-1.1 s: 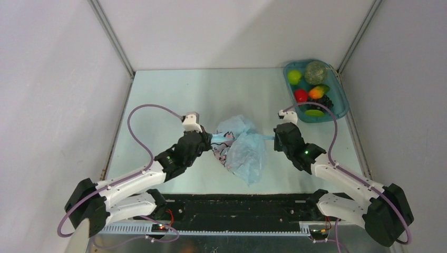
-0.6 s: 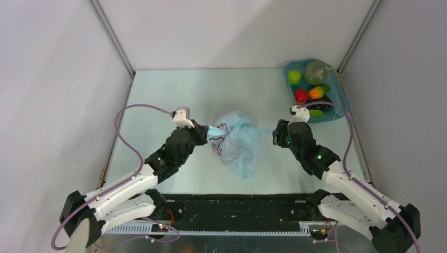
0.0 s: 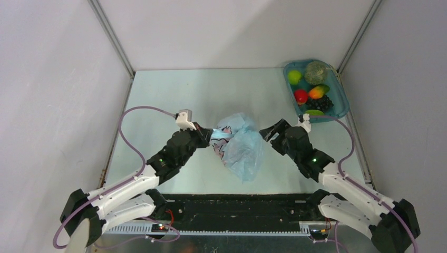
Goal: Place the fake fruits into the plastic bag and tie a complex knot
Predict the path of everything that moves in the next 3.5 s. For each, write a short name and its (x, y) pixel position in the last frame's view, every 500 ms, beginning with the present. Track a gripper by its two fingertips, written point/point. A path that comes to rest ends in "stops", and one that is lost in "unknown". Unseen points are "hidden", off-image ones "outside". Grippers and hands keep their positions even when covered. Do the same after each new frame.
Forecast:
robot's left gripper: (211, 129)/(211, 129) (210, 128)/(210, 128) (207, 137)/(207, 137) (206, 134)/(206, 134) (193, 132)/(210, 131) (171, 120)/(191, 117) (139, 123)/(160, 115) (112, 127)/(134, 115)
robot's right gripper: (261, 131)/(271, 140) (264, 126)/(264, 126) (268, 127)/(268, 127) (271, 122)/(271, 122) (266, 121)/(280, 124) (262, 120)/(280, 116) (297, 111)/(316, 116) (309, 108)/(332, 110)

